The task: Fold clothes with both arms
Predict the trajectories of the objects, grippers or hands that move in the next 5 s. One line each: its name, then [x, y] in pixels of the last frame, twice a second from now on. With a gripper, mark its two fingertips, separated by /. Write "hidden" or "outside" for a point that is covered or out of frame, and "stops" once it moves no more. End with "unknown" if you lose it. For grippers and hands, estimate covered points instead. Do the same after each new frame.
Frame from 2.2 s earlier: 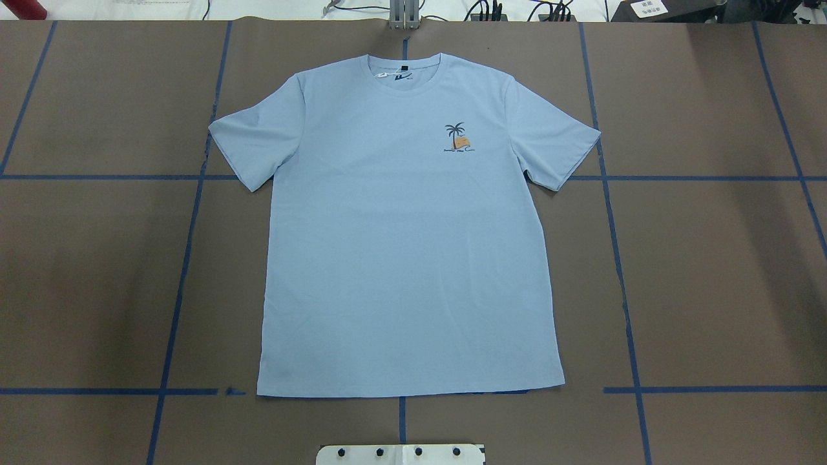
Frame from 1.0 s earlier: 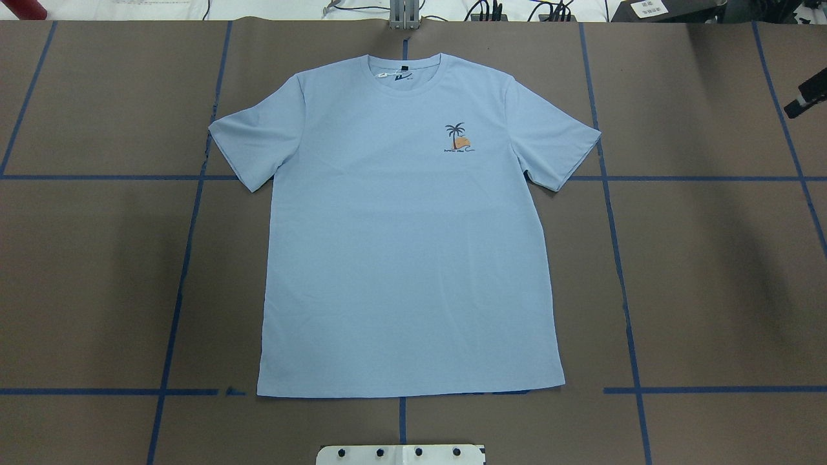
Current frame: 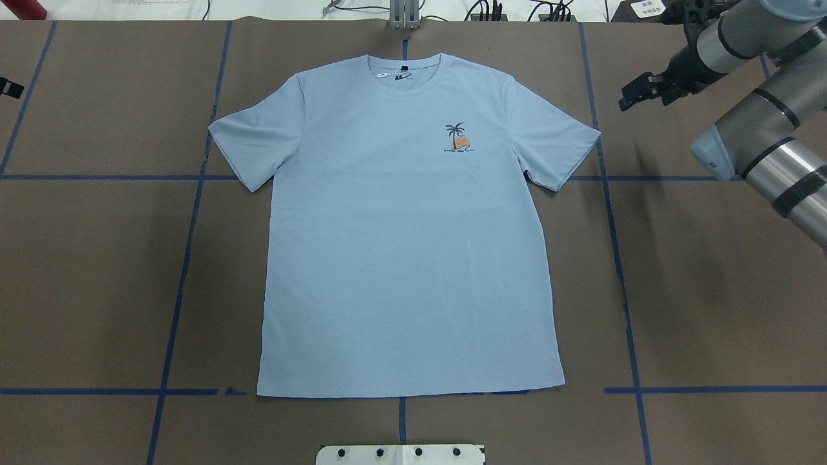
robot's left gripper: outside/[20, 92] outside/[24, 85] outside/[25, 84] outside/[25, 84] outside/[25, 84] outside/[27, 81] outside/[27, 79] outside/[28, 77] outside/[31, 71] [31, 50]/[76, 62] [129, 71]/[176, 72]
robot's right gripper: [620, 108]/[659, 103] [587, 127]/[625, 120] [577, 135]/[610, 128] [583, 135]/[596, 132] [587, 136]/[596, 134] [586, 129]/[586, 129] [531, 110]/[532, 110] [459, 86]/[460, 86] [445, 95]/[452, 93] [448, 98]/[486, 89] [495, 88]/[540, 85]

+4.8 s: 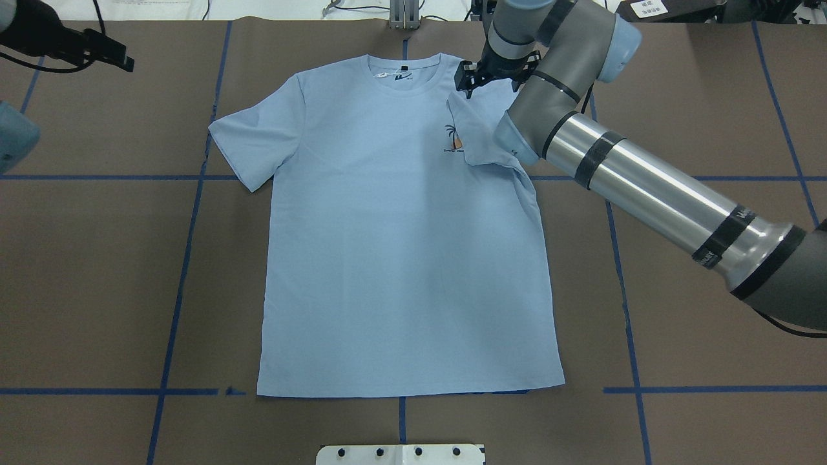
robot's left gripper: [89, 62]/[135, 67] [167, 82]/[211, 81] [195, 107]/[236, 107] [200, 116]/[237, 117] [206, 123]/[236, 124] [217, 123]/[230, 124] [228, 121]/[228, 121] [270, 120]/[271, 120] [363, 126]/[363, 125] [366, 115]/[373, 114] [335, 122]/[374, 114]
robot's right gripper: [471, 95]/[513, 89] [541, 80]/[586, 82] [568, 80]/[616, 85] [565, 83]/[613, 88] [561, 86]/[609, 91] [561, 86]/[609, 90] [562, 88]/[609, 92] [562, 91]/[609, 94] [565, 94]/[612, 97] [562, 98]/[609, 102] [557, 112]/[604, 117]

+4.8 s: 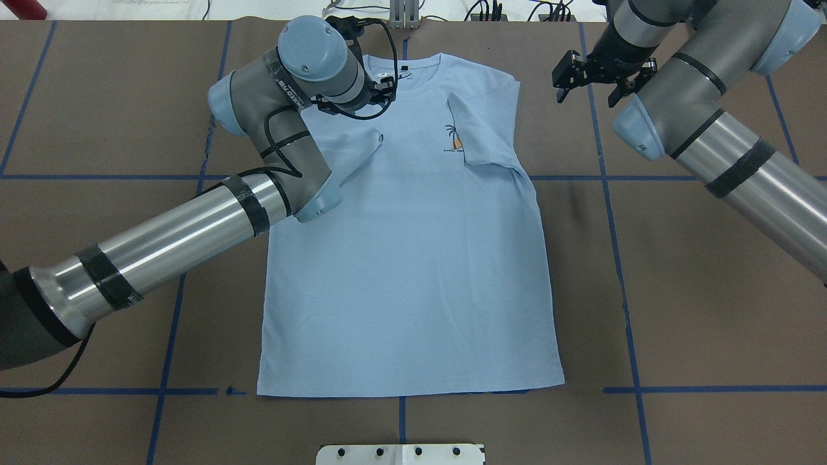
robot's left gripper: [355, 111]/[381, 105] [298, 139]/[343, 134] [237, 167]/[285, 167] [226, 172]/[275, 172] [227, 172]/[276, 173] [227, 172]/[276, 173] [227, 172]/[276, 173] [225, 173]/[275, 173] [208, 236]/[257, 225] [232, 341]/[281, 326] [242, 375]/[293, 361]
robot's right gripper: [560, 101]/[607, 105] [559, 147]/[606, 151] [528, 243]/[577, 249] [523, 341]/[574, 346] [530, 370]/[581, 373] [533, 374]/[581, 376] [543, 375]/[568, 377] [551, 379]/[553, 379] [542, 376]/[544, 376] [534, 373]/[535, 373] [532, 370]/[533, 370]

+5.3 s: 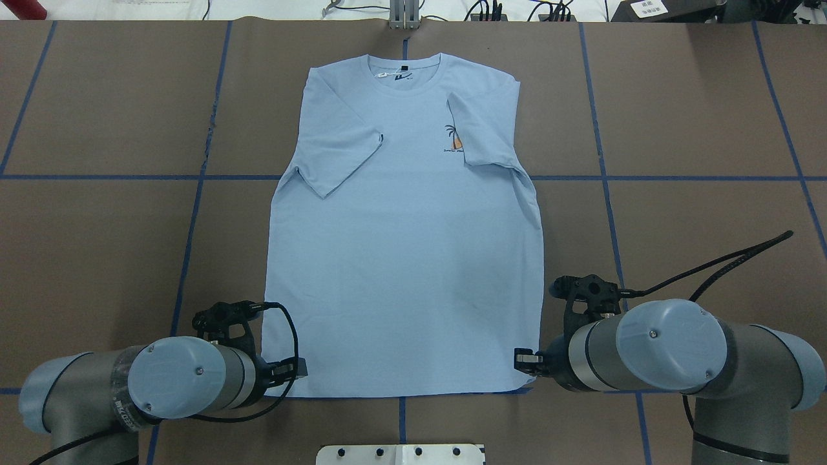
light blue T-shirt: [406, 232] [406, 232] [406, 232] [406, 232] [407, 241] [408, 250] [412, 272] [419, 307] [418, 300] [417, 269] [415, 237]
robot's left gripper: [246, 385]/[295, 372] [245, 387]/[290, 375] [246, 387]/[287, 376] [258, 384]/[279, 379] [272, 382]/[273, 381] [268, 385]/[269, 385] [274, 417]/[275, 417] outside [251, 404]/[252, 404] [245, 302]/[246, 302] [254, 227]/[255, 227]
robot's right gripper: [532, 369]/[534, 369] [533, 367]/[534, 367] [533, 366]/[534, 366] [533, 364]/[534, 364] [534, 362]/[535, 362] [539, 367]/[540, 368] [573, 411]/[575, 411] [595, 458]/[597, 458] [574, 380]/[575, 380] [563, 263]/[564, 263] [557, 201]/[559, 202]

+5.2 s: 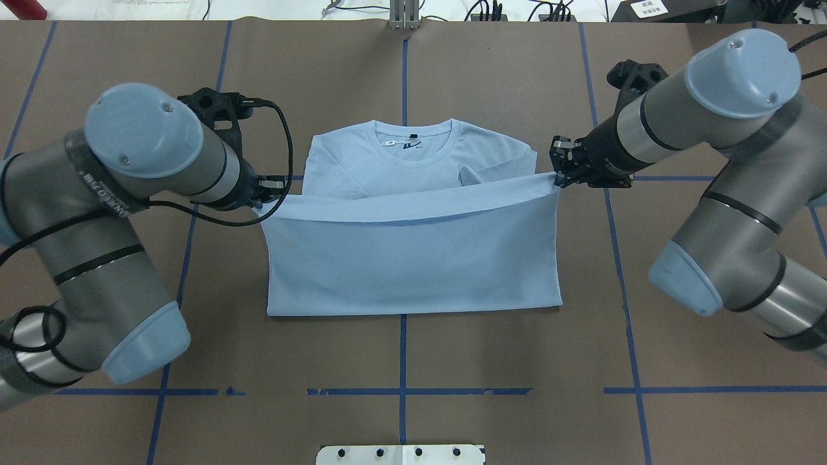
light blue T-shirt: [415, 225] [414, 219] [414, 213] [413, 209] [413, 210] [412, 210] [412, 211] [412, 211] [412, 211] [425, 219] [462, 255]
robot's left gripper: [258, 200]/[259, 200] [274, 151]/[275, 150] [278, 146]/[279, 146] [283, 143]/[284, 143] [287, 141]/[289, 141] [272, 135]/[305, 130] [267, 125]/[314, 117] stops
robot's right gripper: [557, 181]/[558, 181] [536, 135]/[537, 135] [539, 131]/[540, 132] [540, 131]/[541, 132] [534, 130]/[536, 131] [527, 130]/[554, 142] [528, 187]/[567, 202] [532, 252]/[573, 263] [532, 266]/[563, 273] [552, 276]/[553, 276] [606, 342]/[607, 342]

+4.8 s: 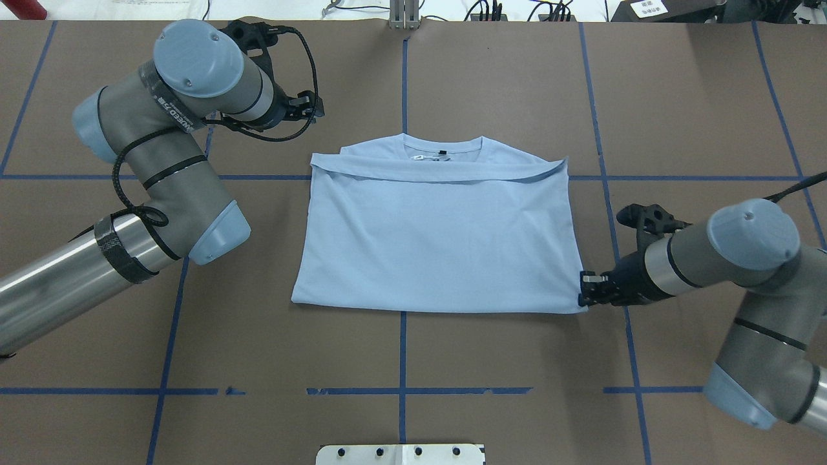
light blue T-shirt: [439, 229] [493, 289] [516, 319] [516, 319] [516, 319] [516, 319] [516, 319] [516, 319] [515, 318] [512, 315] [496, 309]
robot's left gripper: [264, 125]/[312, 118] [265, 127]/[313, 119] [268, 127]/[316, 119] [275, 173]/[322, 162] [321, 280]/[364, 256] [334, 339]/[374, 311] [333, 348]/[372, 321] [335, 347]/[366, 325] [350, 337]/[352, 336] [344, 310]/[344, 310] [312, 248]/[313, 247]
robot's right gripper: [580, 301]/[580, 301] [621, 406]/[622, 406] outside [581, 391]/[629, 400] [575, 279]/[619, 296] [574, 248]/[616, 268] stops

